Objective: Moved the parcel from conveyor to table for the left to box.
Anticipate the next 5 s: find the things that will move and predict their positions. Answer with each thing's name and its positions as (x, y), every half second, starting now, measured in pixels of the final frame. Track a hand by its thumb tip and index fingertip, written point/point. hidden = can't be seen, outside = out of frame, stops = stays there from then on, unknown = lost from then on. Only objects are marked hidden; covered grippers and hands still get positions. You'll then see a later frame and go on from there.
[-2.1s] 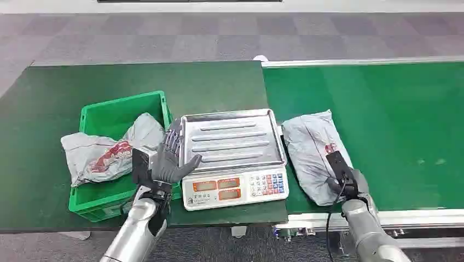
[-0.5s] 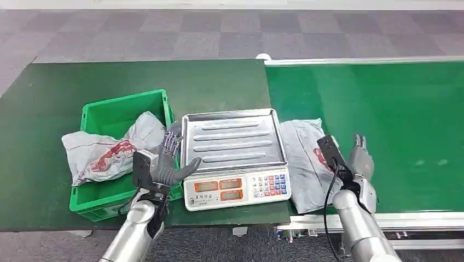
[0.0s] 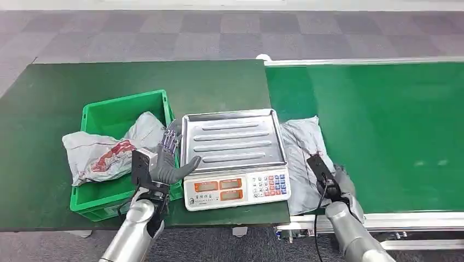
grey plastic parcel with red print: (304, 165) (299, 164) (297, 163) (305, 154) (327, 135) (348, 116) (292, 99) (244, 99) (250, 123) (261, 128) (271, 132)
left robot hand: (199, 156)/(177, 121) (200, 156)/(178, 119) (201, 156)/(178, 118) (200, 157)/(179, 117) (199, 159)/(178, 119) (198, 161)/(177, 122) (199, 156)/(175, 117) (197, 154)/(173, 116) (195, 152)/(172, 116) (205, 146)/(186, 104) (216, 141)/(200, 92)
right robot hand: (318, 177)/(334, 165) (309, 182)/(321, 165) (303, 178)/(311, 161) (307, 163)/(314, 151) (325, 143)/(337, 135) (343, 123)/(360, 118) (294, 97)/(310, 87) (248, 91)/(264, 77) (251, 117)/(264, 88) (265, 119)/(279, 90) (279, 120)/(293, 92)

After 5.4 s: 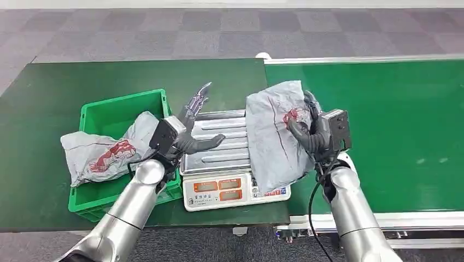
grey plastic parcel with red print: (280, 136) (275, 134) (270, 132) (268, 131) (272, 134) (276, 136) (276, 138) (277, 139) (275, 139) (268, 136) (244, 123)
left robot hand: (224, 136)/(211, 83) (240, 149)/(239, 113) (256, 163)/(267, 144) (265, 171)/(281, 161) (263, 171)/(275, 158) (261, 171)/(270, 155) (263, 173)/(272, 157) (266, 175)/(275, 158) (265, 171)/(274, 156) (259, 158)/(266, 147) (237, 134)/(242, 120)
right robot hand: (290, 122)/(305, 93) (282, 115)/(296, 86) (274, 108)/(286, 78) (271, 104)/(284, 74) (278, 106)/(292, 76) (284, 107)/(300, 79) (291, 108)/(307, 82) (297, 109)/(314, 84) (302, 111)/(319, 87) (304, 114)/(322, 90) (306, 116)/(325, 92)

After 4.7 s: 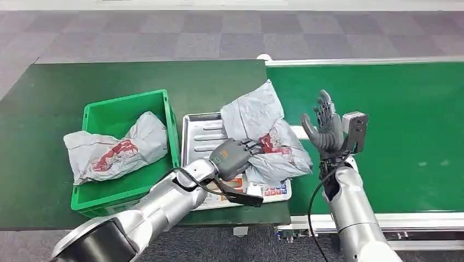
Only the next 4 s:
grey plastic parcel with red print: (266, 135) (228, 117) (176, 108) (83, 108) (66, 126) (70, 131) stops
left robot hand: (257, 153)/(262, 143) (224, 124)/(229, 110) (179, 108)/(185, 97) (92, 102)/(95, 83) (73, 126)/(66, 93) (100, 142)/(81, 94) (170, 130)/(151, 85) (212, 122)/(193, 85) (219, 127)/(196, 95)
right robot hand: (304, 115)/(323, 90) (309, 120)/(328, 96) (321, 137)/(341, 114) (339, 157)/(359, 135) (342, 160)/(364, 136) (339, 150)/(360, 127) (304, 130)/(325, 105) (273, 122)/(292, 95) (257, 125)/(274, 98)

